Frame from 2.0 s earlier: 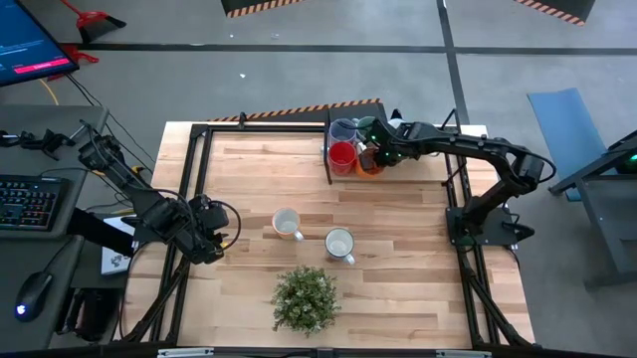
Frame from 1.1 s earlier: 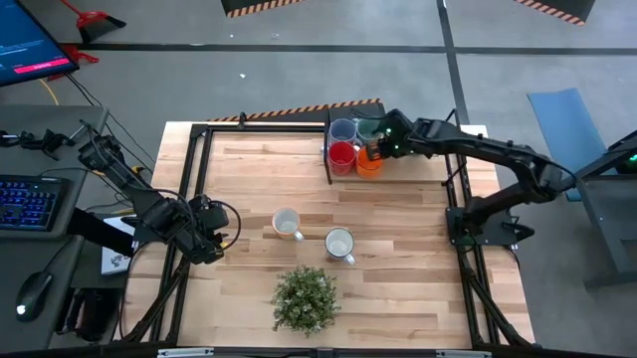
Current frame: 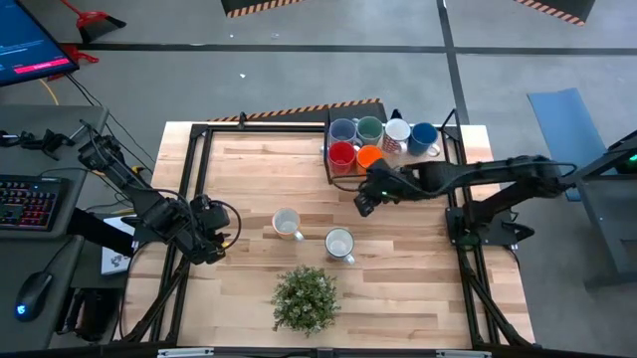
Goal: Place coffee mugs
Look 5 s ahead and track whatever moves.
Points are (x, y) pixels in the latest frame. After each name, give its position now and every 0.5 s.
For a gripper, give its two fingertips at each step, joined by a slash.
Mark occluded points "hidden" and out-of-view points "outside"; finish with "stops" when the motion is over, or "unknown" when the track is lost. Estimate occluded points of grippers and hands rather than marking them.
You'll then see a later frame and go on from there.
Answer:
tan and white mug: (287, 225) (287, 225) (287, 225) (287, 225) (287, 225) (287, 225) (287, 225) (287, 225) (287, 225) (300, 221) (308, 218)
robot's left gripper: (226, 224)/(229, 235) (228, 226)/(232, 236) (228, 226)/(231, 236) (228, 226)/(231, 236) (251, 216)/(254, 226) (270, 204)/(271, 214) (285, 204)/(285, 214) (286, 207)/(286, 217) (293, 209)/(292, 219) (312, 205)/(311, 215) (316, 201)/(315, 211)
robot's right gripper: (362, 192)/(367, 188) (361, 183)/(366, 180) (366, 177)/(372, 174) (362, 193)/(368, 191) (407, 227)/(413, 223) (411, 243)/(418, 240) (414, 257)/(420, 255) (411, 255)/(417, 253) (407, 258)/(414, 256) stops

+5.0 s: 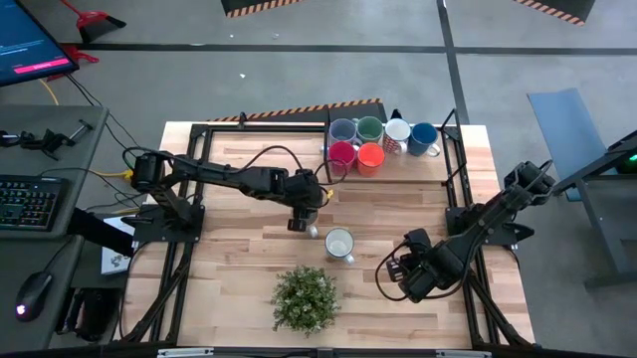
tan and white mug: (308, 218) (310, 216) (311, 216) (311, 216) (315, 215) (322, 212) (330, 210) stops
robot's left gripper: (316, 201)/(315, 211) (319, 202)/(317, 212) (307, 193)/(305, 203) (267, 202)/(266, 211) (283, 220)/(283, 220) (298, 220)/(298, 220) (312, 220)/(312, 220) (325, 208)/(325, 208) (319, 209)/(319, 209) (284, 199)/(284, 199) (220, 226)/(220, 226)
robot's right gripper: (406, 261)/(412, 260) (406, 261)/(413, 259) (406, 260)/(413, 259) (404, 255)/(411, 253) (404, 254)/(411, 252) (405, 256)/(412, 254) (405, 256)/(412, 254) (405, 256)/(411, 254) (403, 258)/(409, 256) (395, 248)/(401, 246) (362, 216)/(368, 212)

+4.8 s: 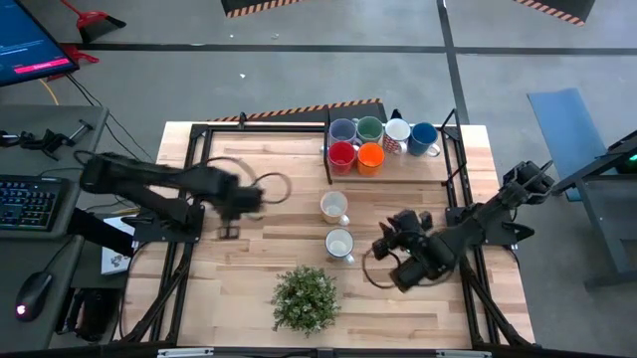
tan and white mug: (334, 208) (334, 208) (334, 208) (334, 208) (334, 208) (334, 208) (334, 208) (336, 208) (344, 203) (377, 198) (417, 192)
robot's left gripper: (238, 211)/(238, 211) (223, 224)/(223, 224) (227, 224)/(227, 224) (227, 223)/(227, 223) (227, 223)/(227, 223) (225, 226)/(225, 226) (225, 226)/(225, 226) (228, 223)/(228, 223) stops
robot's right gripper: (381, 223)/(387, 219) (345, 206)/(349, 202) (339, 184)/(345, 181) (342, 202)/(347, 197) (343, 197)/(348, 193) (341, 202)/(345, 198) (339, 205)/(343, 201) (337, 202)/(337, 202) (345, 190)/(346, 190) (379, 190)/(379, 190) (428, 183)/(428, 183)

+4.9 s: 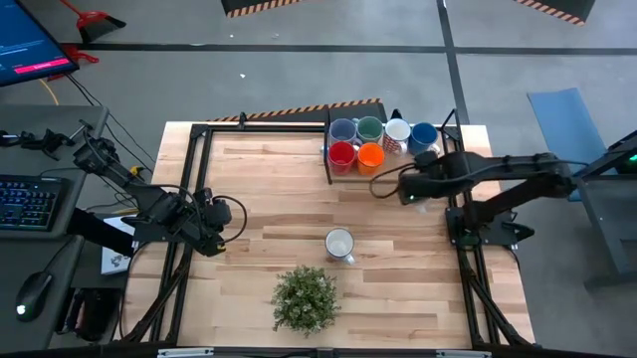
tan and white mug: (416, 194) (420, 186) (425, 178) (428, 170) (430, 166) stops
robot's right gripper: (422, 185)/(422, 185) (439, 169)/(439, 169) (434, 168)/(434, 168) (436, 166)/(436, 166) (438, 163)/(438, 163) (437, 159)/(439, 159) (437, 158)/(442, 157) (438, 157)/(443, 156) (439, 152)/(444, 150) (419, 161)/(424, 159) (405, 207)/(409, 204)

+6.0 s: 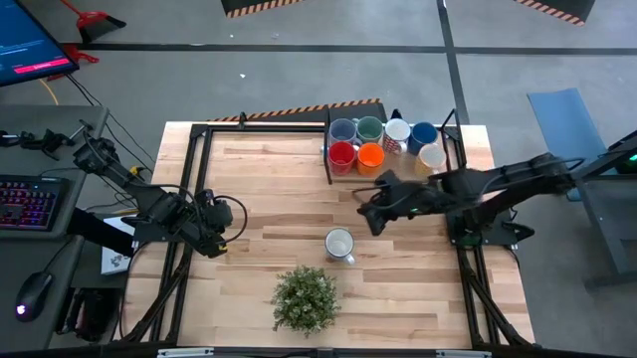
white mug with dark stripes: (339, 246) (339, 246) (339, 246) (339, 246) (339, 246) (341, 245) (353, 232) (377, 211) (400, 189) (403, 177) (401, 170)
robot's right gripper: (359, 210)/(362, 207) (336, 222)/(339, 217) (346, 231)/(349, 227) (346, 234)/(349, 230) (346, 238)/(349, 234) (345, 240)/(349, 237) (363, 222)/(364, 222) (400, 197)/(400, 197) (419, 178)/(419, 178) (412, 164)/(412, 164) (409, 159)/(409, 159)

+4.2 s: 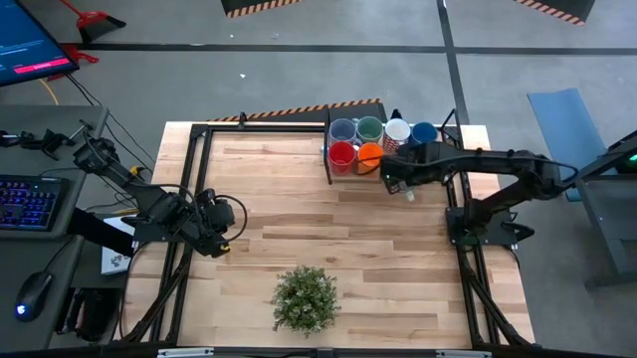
white mug with dark stripes: (404, 182) (402, 174) (401, 168) (400, 166) stops
robot's right gripper: (412, 173)/(412, 173) (408, 161)/(408, 161) (408, 159)/(408, 159) (408, 159)/(408, 159) (408, 158)/(408, 158) (407, 157)/(411, 155) (409, 150)/(413, 148) (385, 156)/(389, 154) (358, 162)/(362, 159) (361, 186)/(364, 182) (344, 214)/(344, 209)

